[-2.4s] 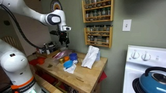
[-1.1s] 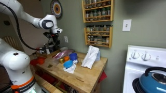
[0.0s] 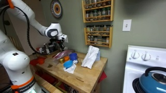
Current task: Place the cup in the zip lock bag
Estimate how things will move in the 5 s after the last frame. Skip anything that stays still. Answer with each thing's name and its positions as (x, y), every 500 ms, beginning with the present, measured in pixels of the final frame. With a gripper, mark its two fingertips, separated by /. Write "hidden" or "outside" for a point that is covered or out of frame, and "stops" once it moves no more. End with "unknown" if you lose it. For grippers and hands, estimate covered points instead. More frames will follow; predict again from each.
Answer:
gripper: (63, 51)/(63, 51) (64, 52)/(64, 52) (64, 52)/(64, 52) (63, 53)/(63, 53) (62, 54)/(62, 54) (63, 54)/(62, 53) (63, 55)/(61, 51) (64, 55)/(61, 52) (62, 53)/(60, 50) (59, 51)/(56, 48) (53, 52)/(50, 49)

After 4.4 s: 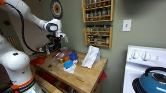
red-orange plastic cup: (41, 61) (41, 61) (41, 61) (41, 61) (41, 61) (41, 61) (41, 61) (42, 59) (44, 54) (50, 50) (59, 49)
gripper: (59, 51)/(56, 48) (56, 51)/(53, 49) (41, 56)/(36, 54) (39, 58)/(35, 56) (40, 58)/(35, 56) (43, 60)/(38, 59) (43, 62)/(42, 61) (44, 60)/(44, 60) (47, 52)/(47, 52) (50, 50)/(50, 50) (62, 49)/(62, 49)

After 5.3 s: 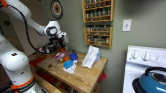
red-orange plastic cup: (63, 50) (64, 51) (65, 52) (66, 53) (64, 53) (62, 52) (61, 52) (62, 53) (62, 54) stops
gripper: (64, 50)/(64, 50) (65, 52)/(65, 52) (66, 53)/(66, 52) (68, 53)/(67, 53) (65, 53)/(65, 53) (62, 52)/(62, 52) (63, 51)/(63, 51) (65, 53)/(65, 53) (64, 54)/(64, 54) (63, 54)/(63, 54) (63, 55)/(63, 55)

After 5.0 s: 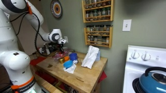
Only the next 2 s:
gripper: (63, 55)/(63, 55) (63, 55)/(62, 54) (64, 53)/(61, 51) (64, 49)/(62, 46) (62, 42)/(59, 40)

